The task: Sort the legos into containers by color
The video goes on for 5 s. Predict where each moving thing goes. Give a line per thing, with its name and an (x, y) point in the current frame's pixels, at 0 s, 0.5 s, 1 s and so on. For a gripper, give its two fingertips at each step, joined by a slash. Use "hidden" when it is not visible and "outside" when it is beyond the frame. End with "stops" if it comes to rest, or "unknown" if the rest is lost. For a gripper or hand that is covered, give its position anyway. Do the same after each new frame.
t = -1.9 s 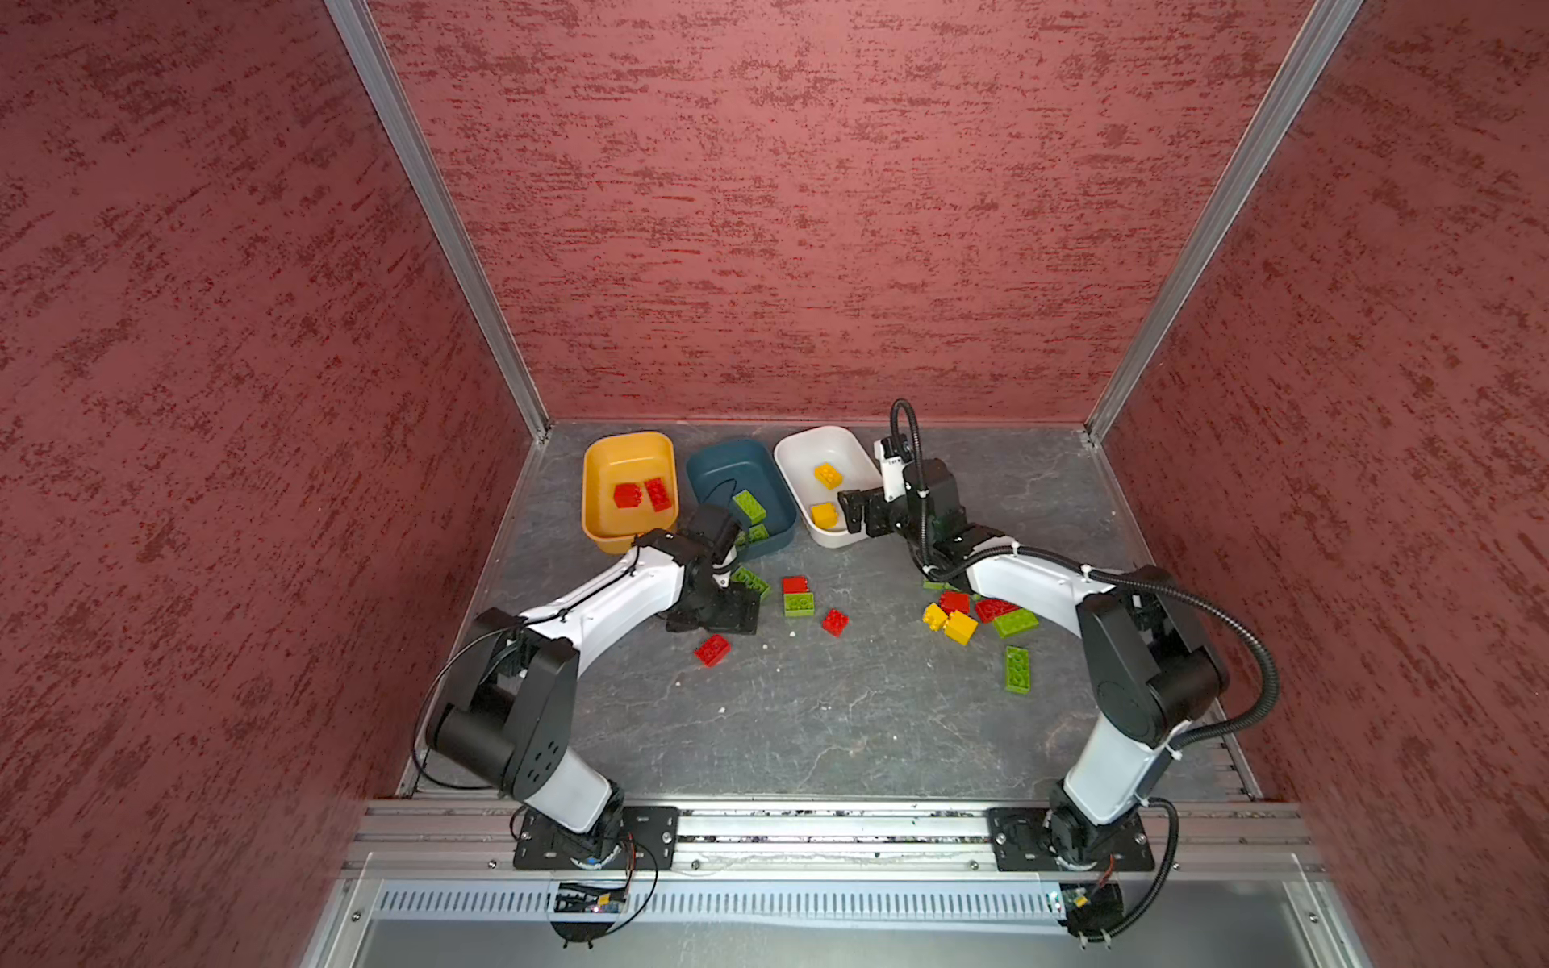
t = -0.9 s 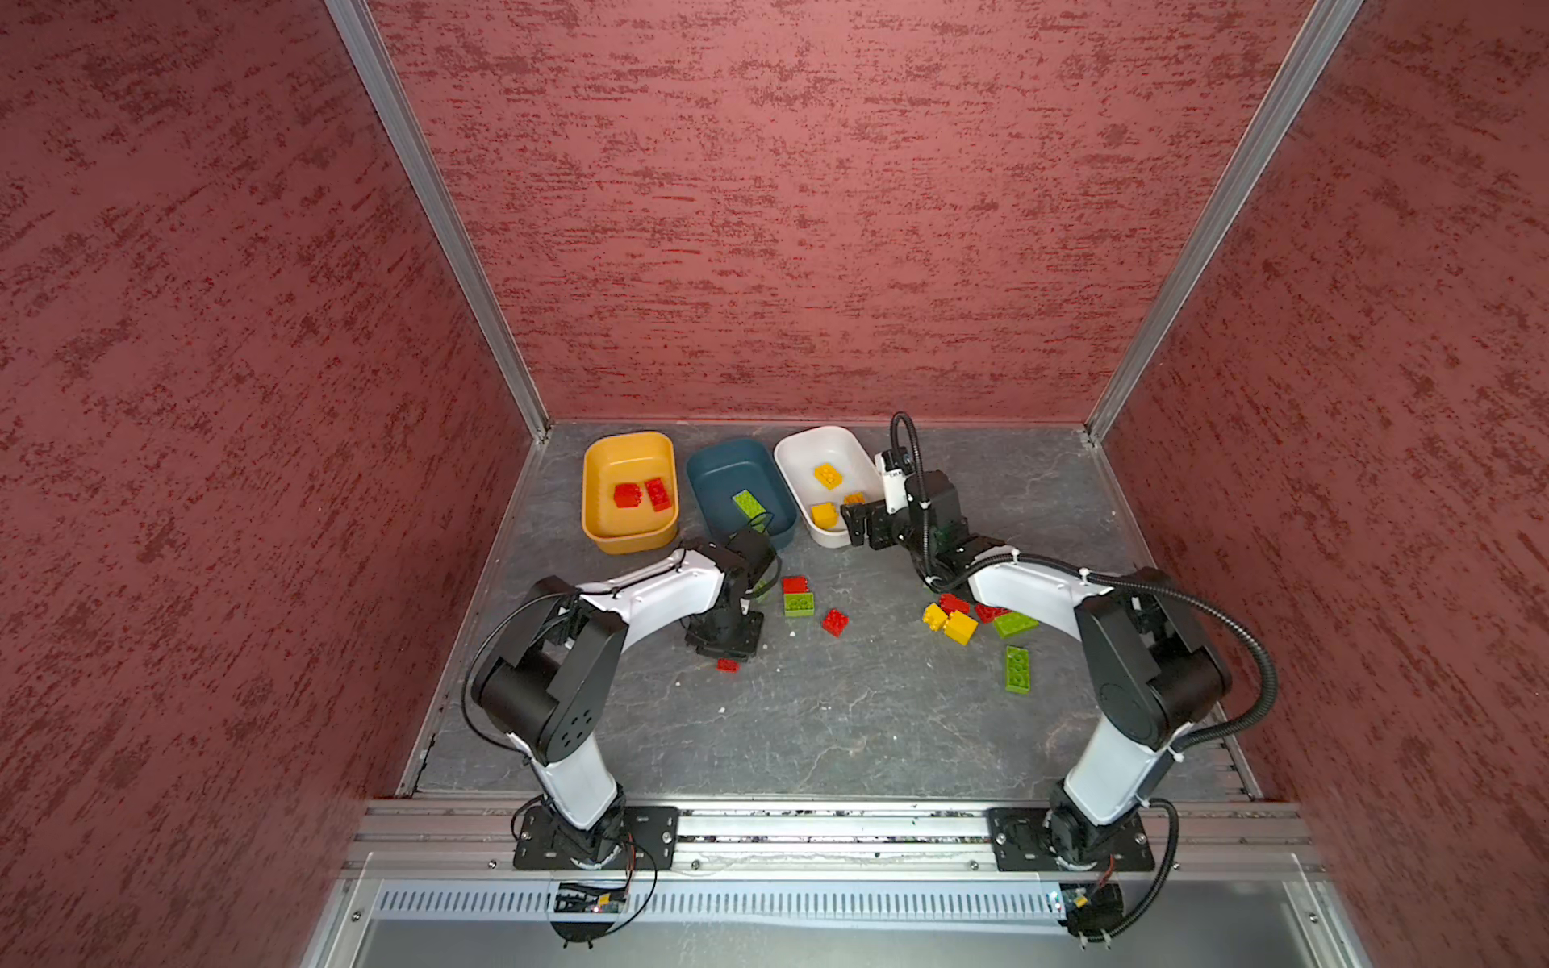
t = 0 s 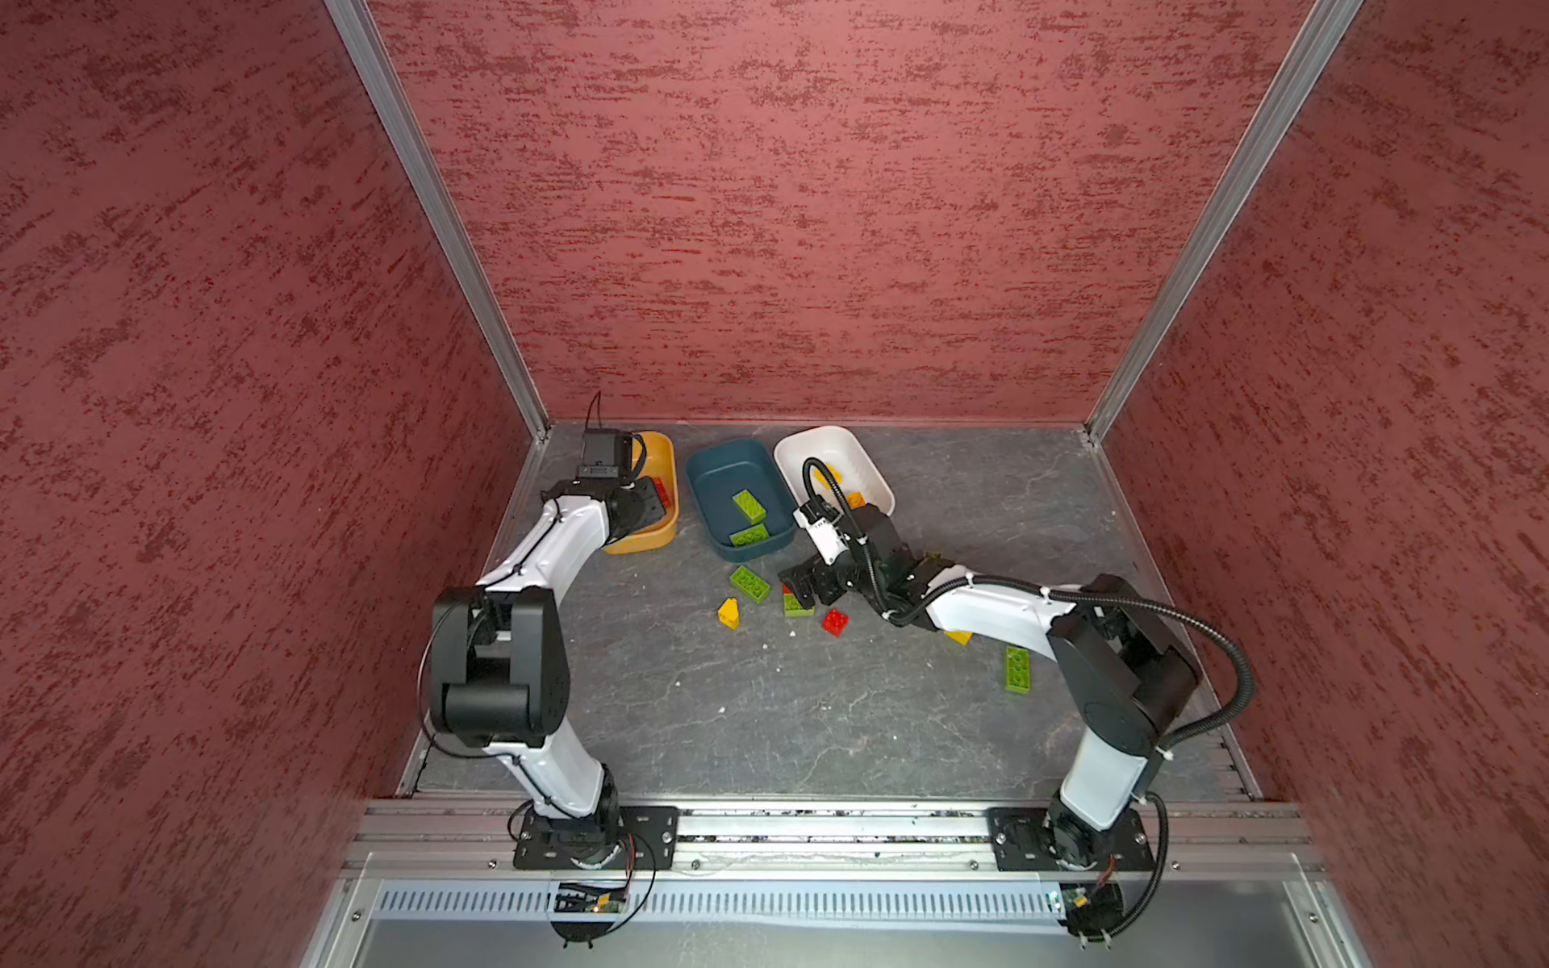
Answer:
long green lego brick: (750, 583) (750, 583) (750, 583) (748, 583) (739, 560) (728, 531) (719, 509) stops
robot's left gripper: (633, 513)/(650, 507) (613, 485)/(638, 471) (616, 488)/(662, 463) (619, 504)/(669, 481) (617, 509)/(667, 486) (620, 508)/(671, 486) (636, 560)/(690, 537) (650, 627)/(703, 600) (691, 625)/(743, 607) (714, 614)/(757, 605) (733, 613)/(757, 609)
robot's right gripper: (781, 576)/(820, 545) (777, 587)/(803, 561) (747, 598)/(767, 569) (743, 607)/(763, 579) (749, 603)/(759, 590) (748, 595)/(758, 580) (717, 509)/(730, 499) (714, 518)/(737, 505) (721, 507)/(765, 483) (775, 530)/(826, 515) (781, 518)/(833, 501)

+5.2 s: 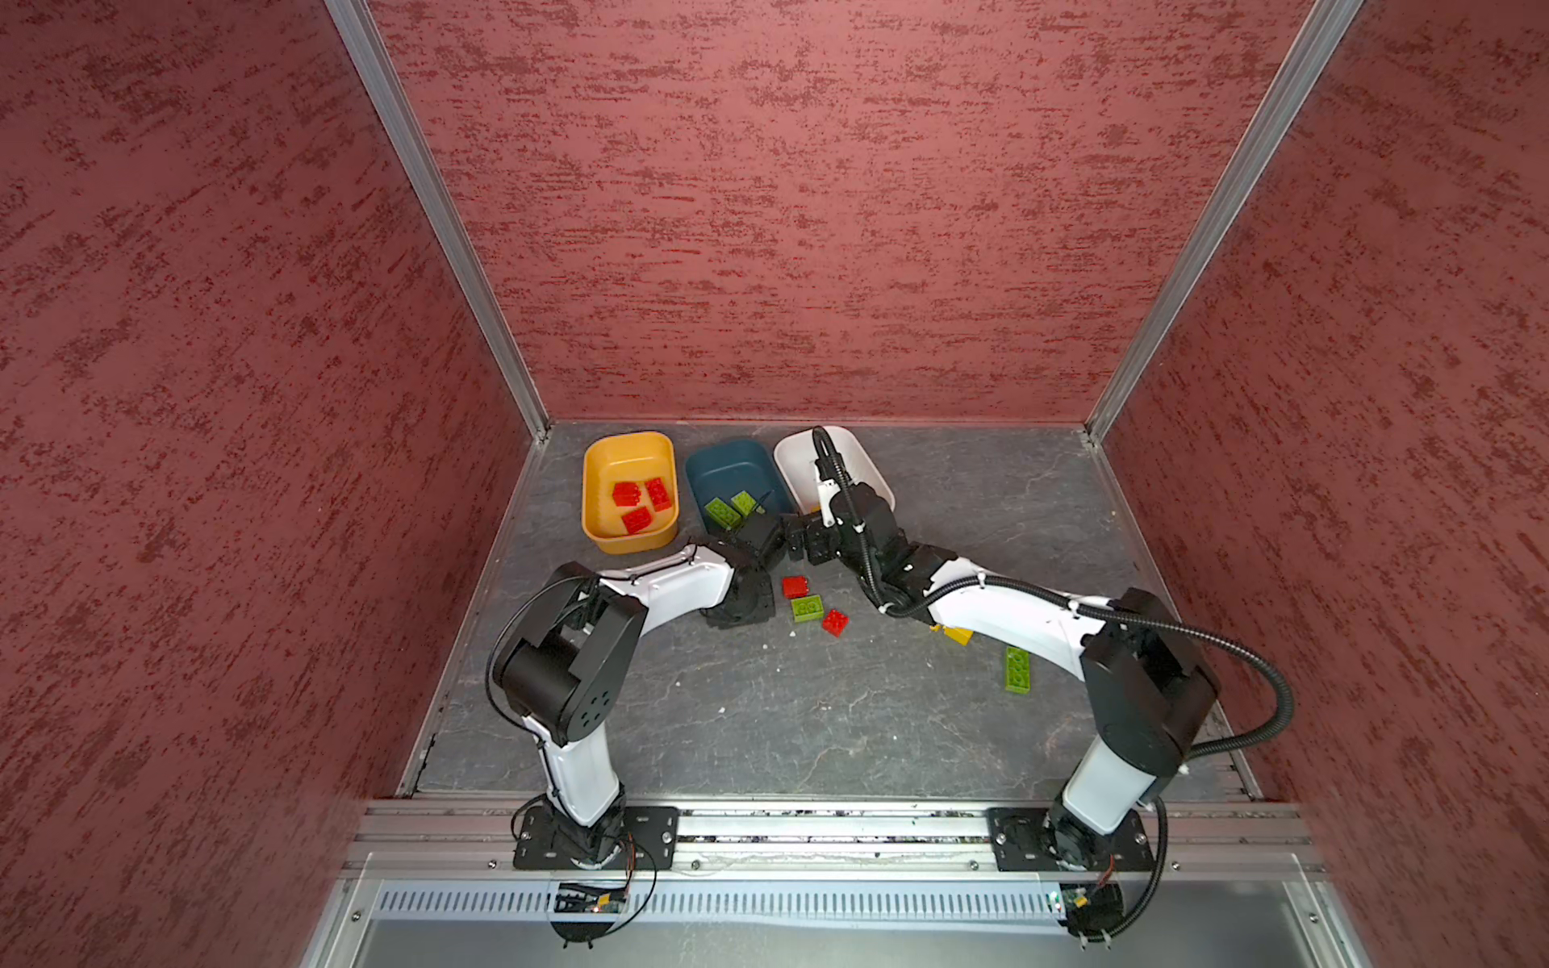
robot's left gripper: (737, 615)/(756, 614) (757, 585)/(775, 583) (802, 504)/(819, 503) (788, 454)/(811, 452) (769, 459)/(815, 453) (695, 473)/(746, 457) (679, 489)/(730, 470) (668, 501)/(720, 481) (645, 569)/(696, 540) (646, 586)/(697, 557) (655, 592)/(709, 569)
robot's right gripper: (784, 516)/(838, 499) (834, 508)/(888, 503) (847, 530)/(901, 530) (816, 571)/(867, 560) (789, 596)/(836, 580) (792, 619)/(834, 601) (789, 615)/(817, 602) (778, 605)/(800, 592) (763, 543)/(785, 533) (737, 479)/(758, 470) (720, 477)/(753, 462)

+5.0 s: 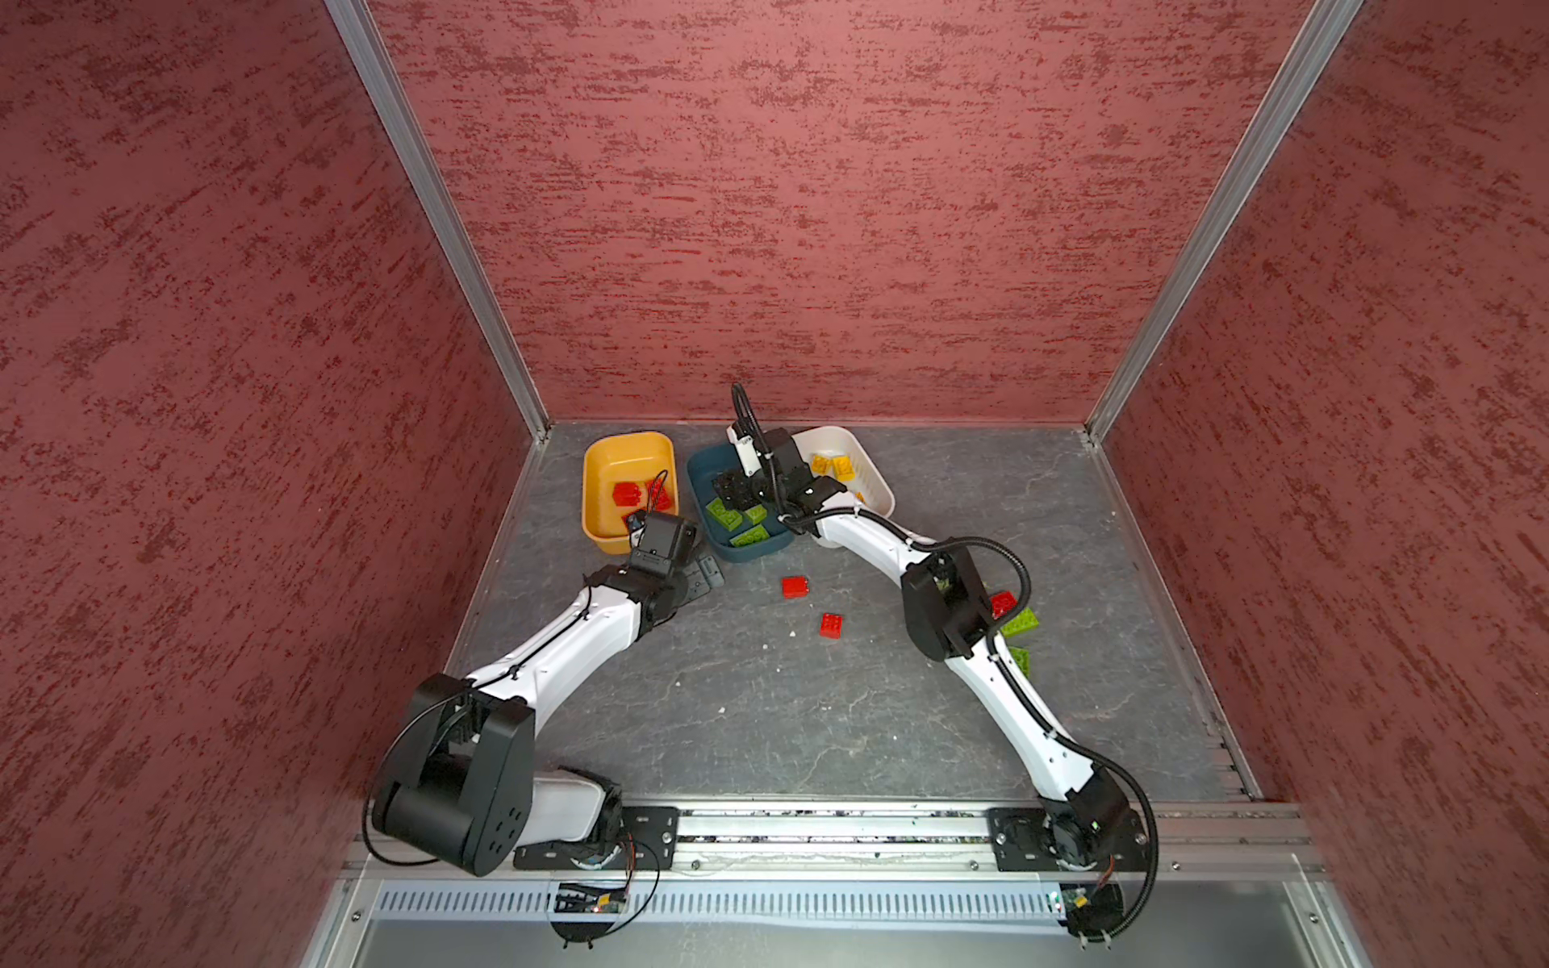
red lego brick: (794, 586) (794, 586) hidden hidden hidden hidden hidden hidden hidden hidden (612, 513)
robot's left gripper: (655, 592)/(709, 569) (679, 581)/(735, 567) (742, 582)/(799, 582) (770, 585)/(811, 587) (783, 588)/(809, 589) (777, 584)/(800, 585) (705, 524)/(729, 522) (607, 496)/(629, 489) (594, 495)/(634, 485) (658, 494)/(715, 492) (793, 582)/(848, 600)
robot's right gripper: (720, 477)/(753, 462) (747, 479)/(791, 456) (854, 532)/(909, 528) (893, 540)/(950, 550) (894, 546)/(950, 555) (871, 556)/(926, 555) (851, 551)/(904, 545) (869, 548)/(924, 549) (881, 549)/(938, 552) (897, 568)/(954, 572) (952, 583)/(1005, 603)

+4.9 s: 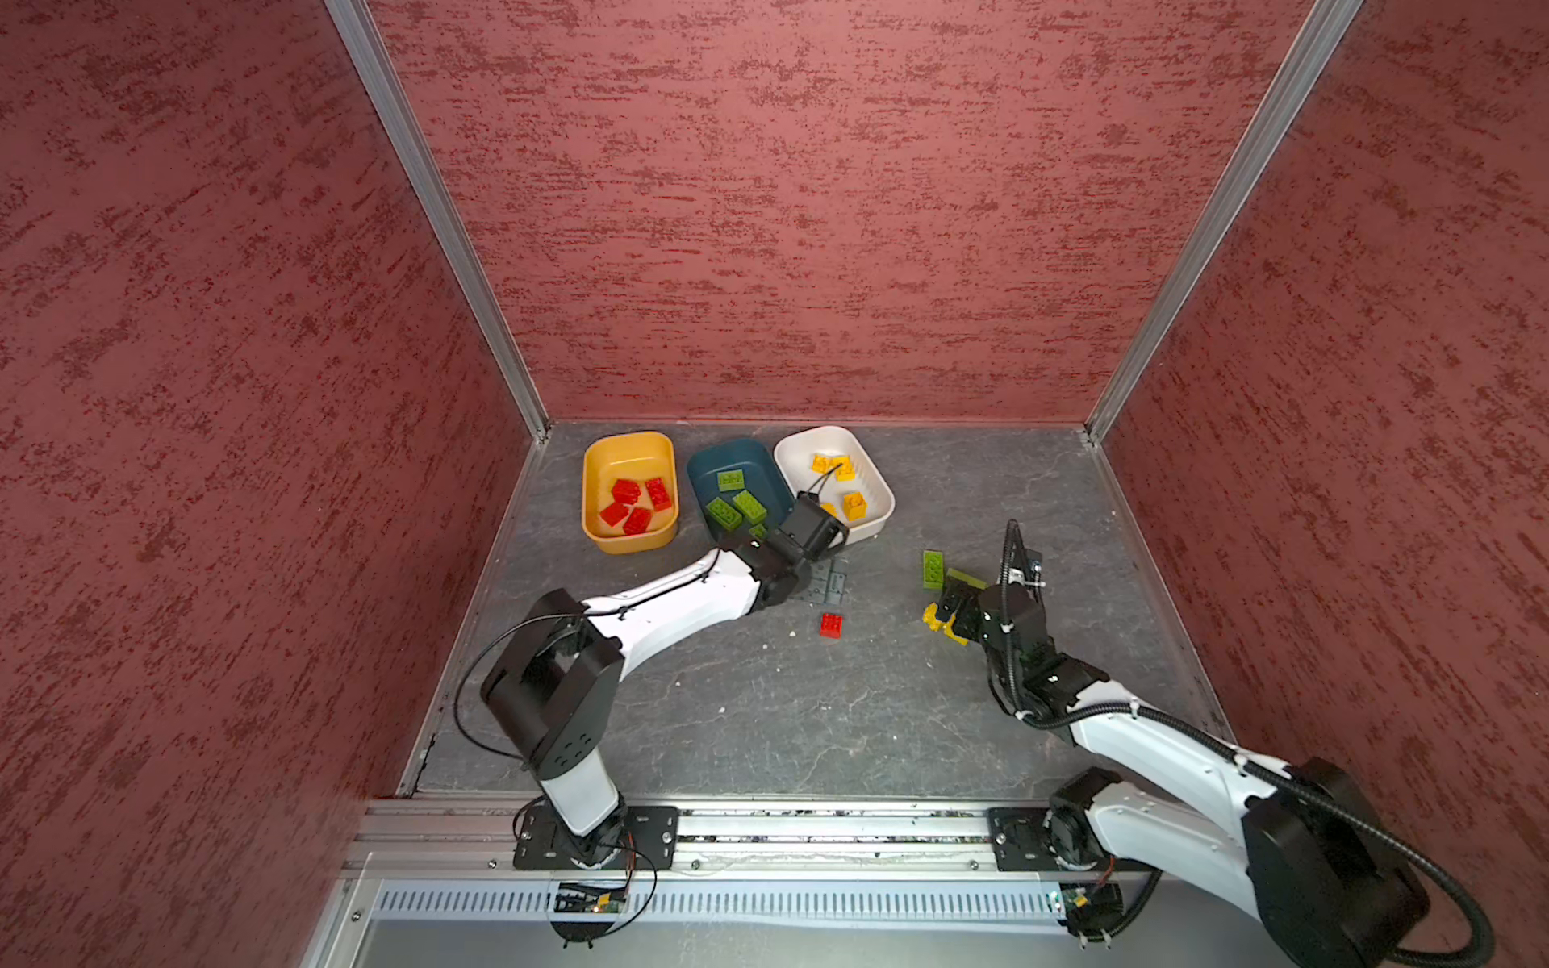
robot's left gripper: (777, 564)/(833, 579) (813, 613)/(851, 628) (823, 623)/(840, 631) (809, 604)/(827, 609) (747, 546)/(765, 547) (671, 508)/(688, 505) (639, 488)/(657, 484) (625, 490)/(675, 479) (633, 486)/(687, 473) (629, 499)/(683, 486) (630, 499)/(684, 486)
robot's right gripper: (947, 581)/(1001, 599) (951, 585)/(1003, 605) (928, 585)/(979, 598) (895, 584)/(940, 586) (857, 567)/(899, 562) (850, 563)/(894, 558) (866, 556)/(912, 557) (912, 565)/(963, 577) (951, 609)/(992, 626) (949, 612)/(974, 622) (945, 622)/(971, 631)

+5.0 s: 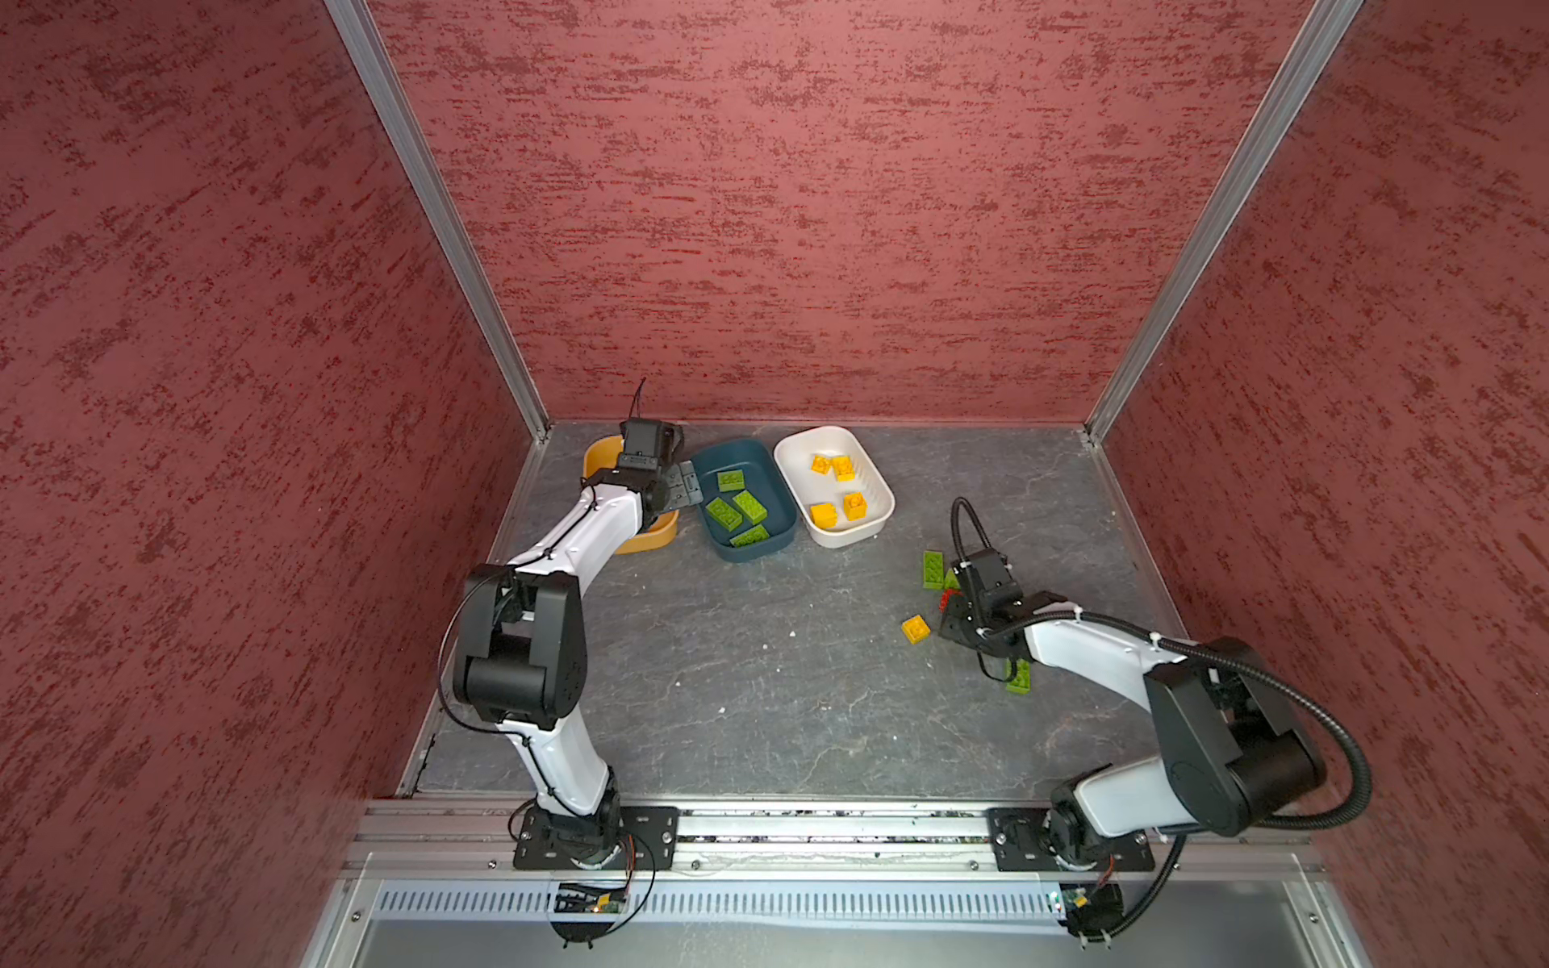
yellow lego brick: hidden hidden (881, 513) (828, 474) (803, 463) stops
robot's left gripper: (630, 499)/(684, 486) (634, 501)/(689, 488) (663, 508)/(717, 497) (674, 504)/(727, 492) (697, 511)/(748, 503) (723, 500)/(775, 496) (720, 498)/(773, 494) (734, 501)/(786, 501) (770, 525)/(820, 536) stops
robot's right gripper: (945, 622)/(971, 631) (909, 599)/(931, 605) (868, 509)/(888, 510) (822, 469)/(844, 468) (835, 492)/(868, 488) (886, 593)/(923, 590) (886, 640)/(918, 633) (899, 636)/(918, 630) (881, 594)/(898, 590) (853, 526)/(869, 523) (846, 502)/(869, 500)

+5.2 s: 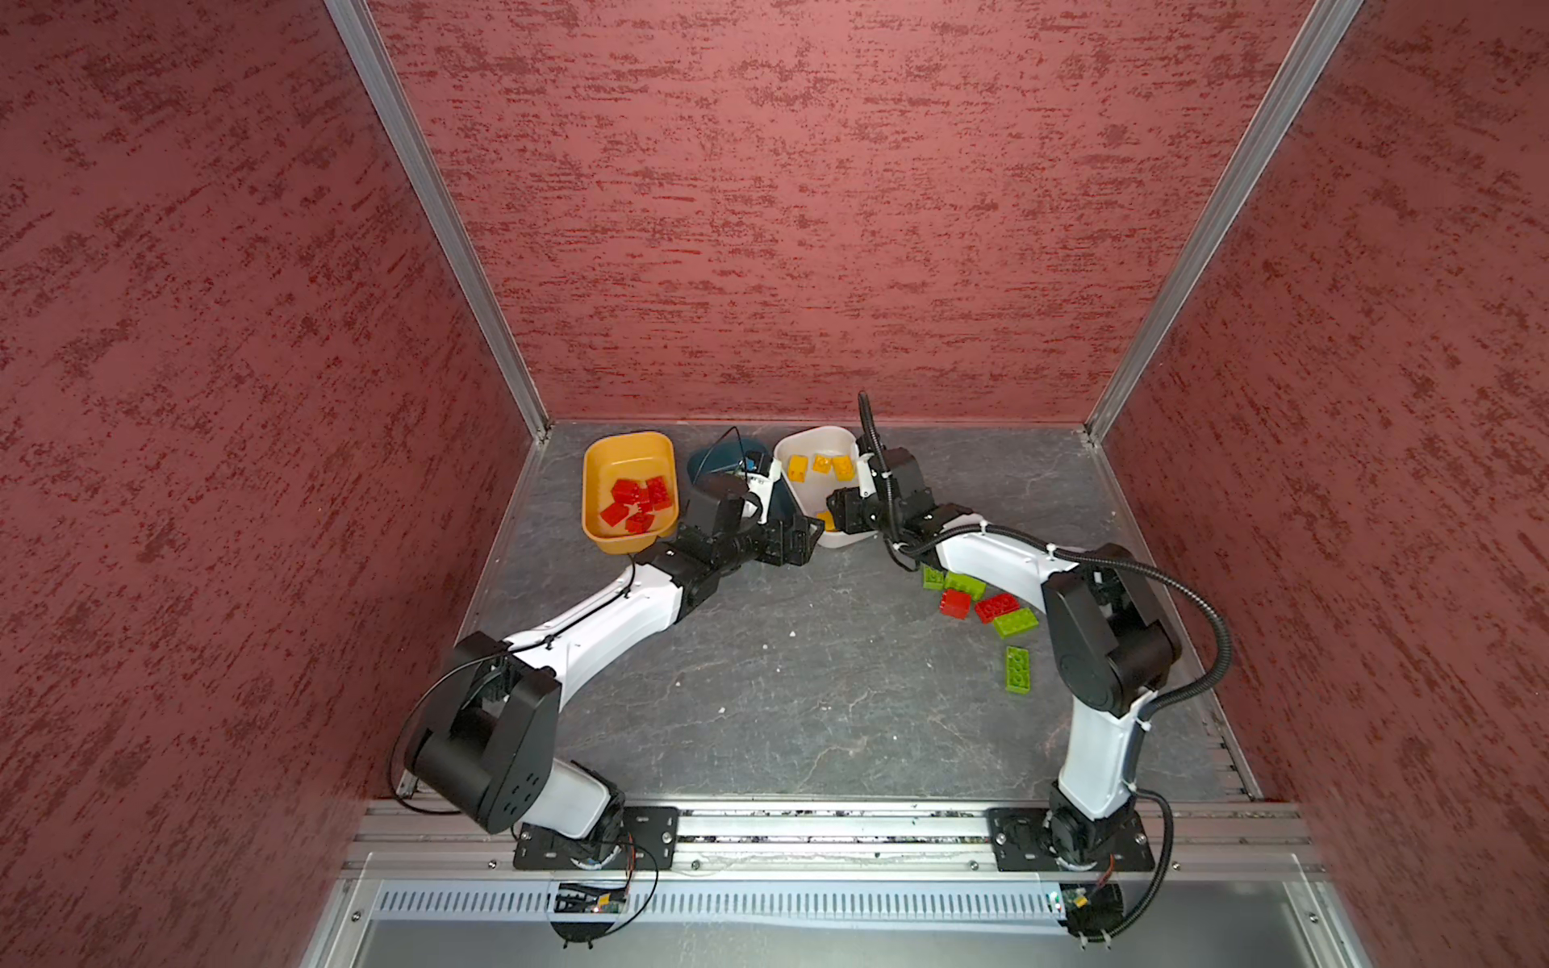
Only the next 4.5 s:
long green lego brick: (934, 569) (934, 569) (934, 569) (934, 569) hidden hidden hidden hidden hidden (755, 511)
rounded red lego: (956, 603) (956, 603) (956, 603) (956, 603) (956, 604) (953, 605) (938, 603) (879, 590) stops
long red lego brick: (997, 605) (997, 605) (997, 605) (997, 605) (997, 605) (997, 605) hidden (895, 598) stops
long green lego brick: (1014, 622) (1014, 622) (1014, 622) (1014, 622) (1014, 622) (1000, 630) (969, 647) stops
robot's left gripper: (773, 513)/(822, 526) (773, 512)/(823, 521) (829, 520)/(881, 535) (909, 550)/(955, 569) (923, 566)/(952, 576) (923, 573)/(944, 582) (897, 596)/(913, 603) (836, 585)/(854, 590) (750, 521)/(768, 520) (736, 489)/(763, 488)
robot's right gripper: (831, 500)/(862, 495) (870, 511)/(919, 508) (973, 560)/(1020, 585) (990, 571)/(1027, 591) (995, 573)/(1030, 591) (990, 583)/(1027, 603) (949, 608)/(967, 618) (882, 602)/(901, 608) (892, 589)/(933, 597) (917, 568)/(970, 581)

